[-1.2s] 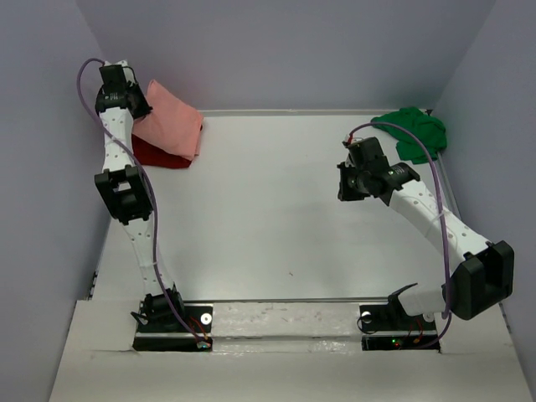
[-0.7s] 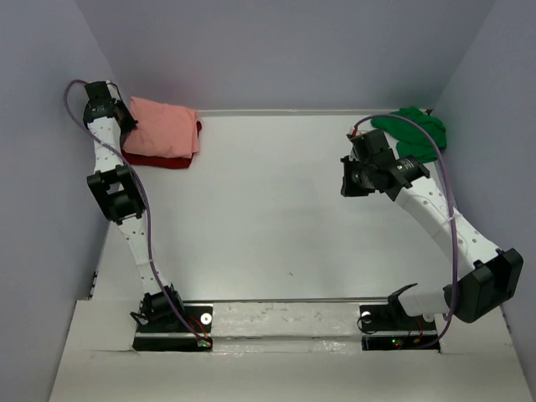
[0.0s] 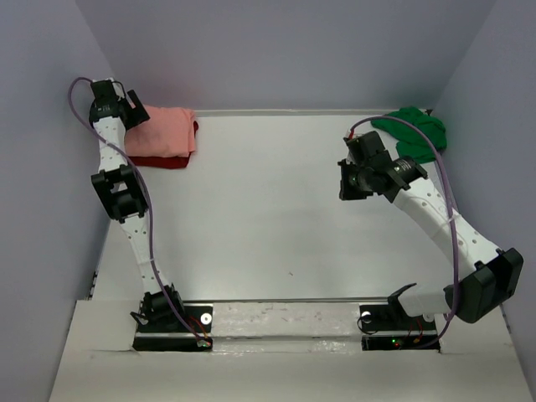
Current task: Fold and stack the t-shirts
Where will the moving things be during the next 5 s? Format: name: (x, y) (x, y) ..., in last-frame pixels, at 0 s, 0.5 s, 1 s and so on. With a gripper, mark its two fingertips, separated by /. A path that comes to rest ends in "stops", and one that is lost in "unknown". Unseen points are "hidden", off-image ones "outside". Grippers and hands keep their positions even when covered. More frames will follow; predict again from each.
pink folded t-shirt: (159, 131) (159, 131) (159, 131) (159, 131) (159, 131) (159, 131) (160, 131) (162, 132) (163, 132) (177, 133) (183, 134)
dark red folded t-shirt: (157, 145) (157, 145) (157, 145) (157, 145) (157, 145) (157, 145) (157, 145) (159, 145) (160, 145) (173, 145) (179, 145)
robot's left gripper: (128, 130)/(147, 119) (142, 96)/(166, 89) (168, 101)/(168, 101) (189, 110)/(189, 110) (166, 118)/(166, 118) (157, 132)/(157, 132) (163, 138)/(163, 138) (180, 138)/(180, 138) (183, 141)/(183, 141) (199, 140)/(199, 140) (205, 142)/(208, 142)
robot's right gripper: (341, 195)/(341, 195) (337, 199)/(337, 199) (344, 200)/(344, 200) (351, 195)/(351, 195) (356, 191)/(356, 191) (353, 193)/(353, 193) (352, 193)/(352, 193) (351, 193)/(351, 193) (352, 192)/(352, 192) (351, 193)/(351, 193) (351, 197)/(351, 197)

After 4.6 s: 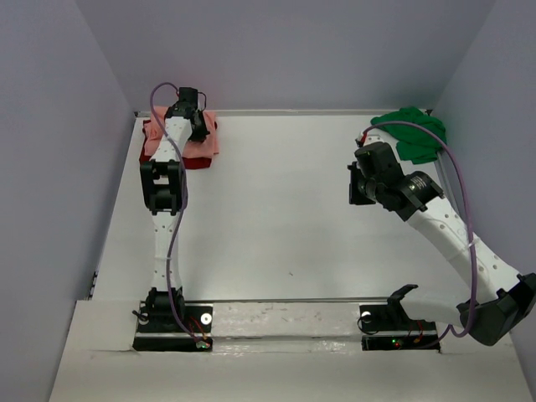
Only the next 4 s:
robot's left gripper: (204, 140)/(204, 140) (203, 142)/(209, 140) (187, 117)/(198, 114) (180, 113)/(180, 113) (157, 124)/(157, 124) (153, 137)/(153, 137) (139, 102)/(139, 102) (179, 91)/(184, 89) (227, 154)/(236, 152)
robot's right gripper: (351, 193)/(351, 193) (351, 200)/(351, 200) (348, 203)/(348, 203) (350, 203)/(350, 203) (351, 202)/(351, 202) (350, 203)/(350, 203) (350, 205)/(350, 205) (353, 201)/(354, 201) (349, 188)/(366, 188)

